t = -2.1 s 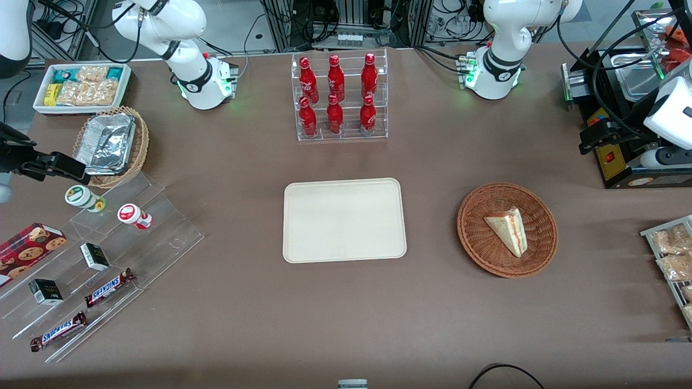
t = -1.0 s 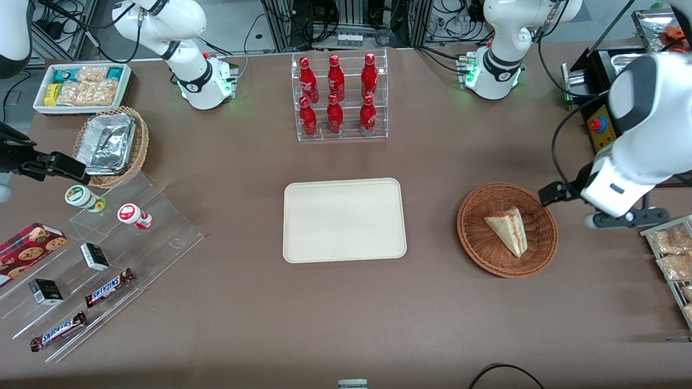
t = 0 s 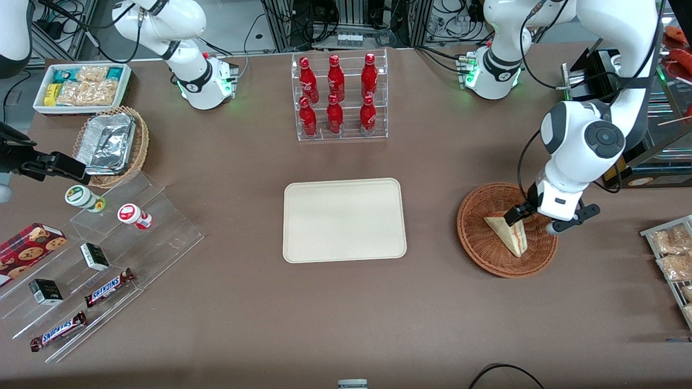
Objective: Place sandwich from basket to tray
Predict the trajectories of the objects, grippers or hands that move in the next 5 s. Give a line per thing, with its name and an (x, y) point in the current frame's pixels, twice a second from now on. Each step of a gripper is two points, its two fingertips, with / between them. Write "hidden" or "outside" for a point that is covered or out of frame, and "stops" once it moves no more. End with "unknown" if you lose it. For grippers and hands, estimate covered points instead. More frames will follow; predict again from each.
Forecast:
triangular sandwich: (509, 230) (509, 230) (509, 231) (509, 231) (507, 232) (502, 228) (460, 224) (418, 222) (381, 221) (348, 218) (337, 214)
gripper: (510, 223)/(536, 211) (503, 219)/(529, 207) (499, 222)/(524, 210) (501, 222)/(518, 213) (502, 222)/(509, 219) (505, 216)/(510, 214) (465, 207)/(470, 205) (381, 196)/(387, 195) (355, 194)/(360, 194) (346, 201)/(351, 201) (335, 196)/(340, 196)

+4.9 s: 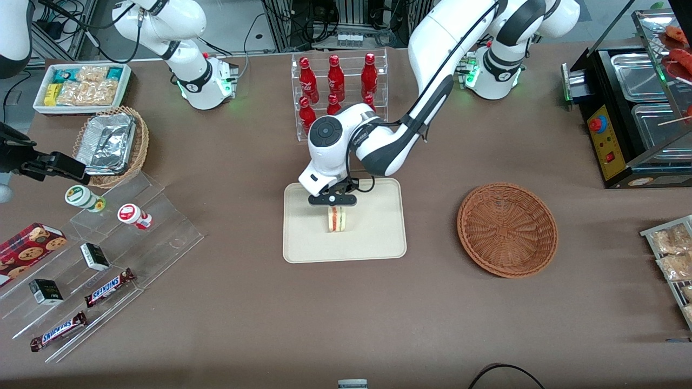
gripper: (336, 195)/(341, 195) (338, 199)/(343, 199) (341, 203)/(348, 203) (330, 206)/(358, 204) (355, 214)/(388, 207) (408, 225)/(442, 212) (468, 210)/(506, 200) (528, 185)/(570, 181) (570, 157)/(615, 159) (581, 148)/(626, 150) (586, 142)/(632, 143)

